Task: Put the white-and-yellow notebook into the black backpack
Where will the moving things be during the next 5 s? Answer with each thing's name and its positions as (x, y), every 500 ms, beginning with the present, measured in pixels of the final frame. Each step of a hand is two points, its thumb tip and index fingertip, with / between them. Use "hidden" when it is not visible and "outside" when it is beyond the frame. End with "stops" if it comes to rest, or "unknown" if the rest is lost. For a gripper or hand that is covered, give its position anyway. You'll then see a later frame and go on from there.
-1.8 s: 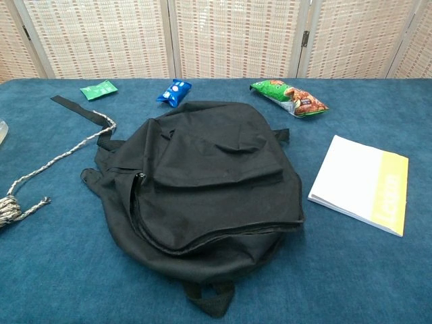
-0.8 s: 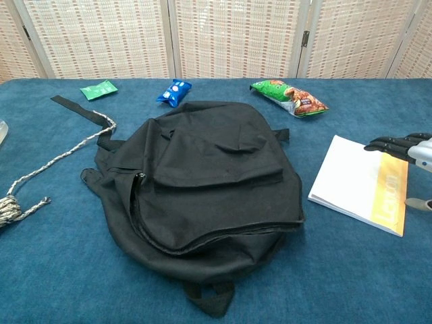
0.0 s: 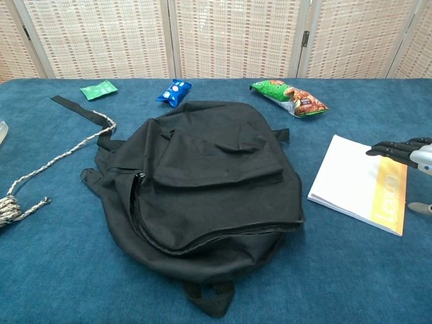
white-and-yellow notebook: (362, 183) (358, 182) (352, 178) (332, 166) (327, 152) (319, 147) (324, 142) (331, 143) (353, 128) (384, 84) (406, 42)
left robot hand: outside outside outside outside outside outside outside outside outside (28, 205)/(82, 136) (91, 236)/(149, 174)
right robot hand: (408, 206)/(367, 153) (402, 205)/(355, 155) (392, 200)/(347, 149) (371, 180)/(332, 127) (351, 165)/(315, 106) (332, 162)/(300, 107) (338, 153)/(313, 124) (349, 150)/(341, 135) (368, 131)/(376, 122) (394, 84)/(412, 72) (410, 46)/(431, 30)

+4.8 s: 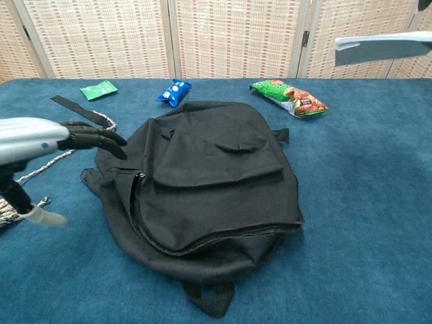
white-and-yellow notebook: (400, 46) (412, 37) (418, 40) (422, 43) (420, 50) (420, 54) (422, 57) (419, 54) (415, 51) (384, 42) (344, 38)
black backpack: (198, 192) (198, 192) (203, 191) (205, 188) (202, 187) (202, 187) (202, 188) (202, 188) (201, 188) (200, 187) (201, 177)
left robot hand: (65, 222)/(126, 158) (121, 251)/(177, 192) (158, 253)/(209, 196) (170, 238)/(217, 180) (158, 225)/(205, 167) (166, 234)/(213, 179) (180, 240)/(215, 197) (188, 208)/(197, 198) (185, 190)/(189, 188) (174, 139)/(180, 137) (166, 99)/(170, 96)

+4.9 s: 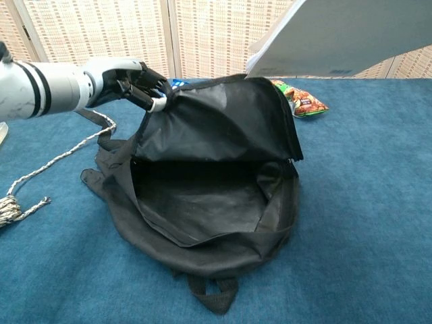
white-and-yellow notebook: (351, 30) (297, 84) (229, 147) (207, 166) (210, 166) (206, 169) (213, 158) (212, 160) (212, 159) (214, 165) (217, 175)
left robot hand: (166, 102)/(170, 99) (163, 81)/(166, 76) (165, 79)/(168, 75) (164, 78)/(166, 74) (162, 77)/(165, 73) (161, 78)/(165, 74) (157, 78)/(160, 74) (158, 78)/(161, 74) (156, 80)/(160, 76) (157, 83)/(160, 78) (163, 89)/(168, 77)
right robot hand: outside (358, 78)/(410, 64) (269, 147)/(290, 132) (238, 172)/(246, 157) (235, 174)/(244, 161) (220, 177)/(228, 167) (227, 168)/(236, 158) (221, 171)/(227, 164) (230, 174)/(193, 133) (247, 173)/(190, 112) (313, 149)/(257, 65)

